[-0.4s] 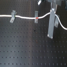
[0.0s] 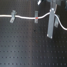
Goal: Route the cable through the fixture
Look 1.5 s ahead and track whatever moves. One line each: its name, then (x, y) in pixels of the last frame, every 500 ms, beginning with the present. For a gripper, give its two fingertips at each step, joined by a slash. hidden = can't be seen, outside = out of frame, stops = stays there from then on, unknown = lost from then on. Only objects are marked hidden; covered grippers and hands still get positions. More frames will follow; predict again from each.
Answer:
white cable: (36, 18) (37, 16) (37, 17) (36, 18)
robot gripper: (52, 14)/(52, 13) (54, 12)/(54, 10) (54, 12)/(55, 10) (52, 14)/(53, 12)

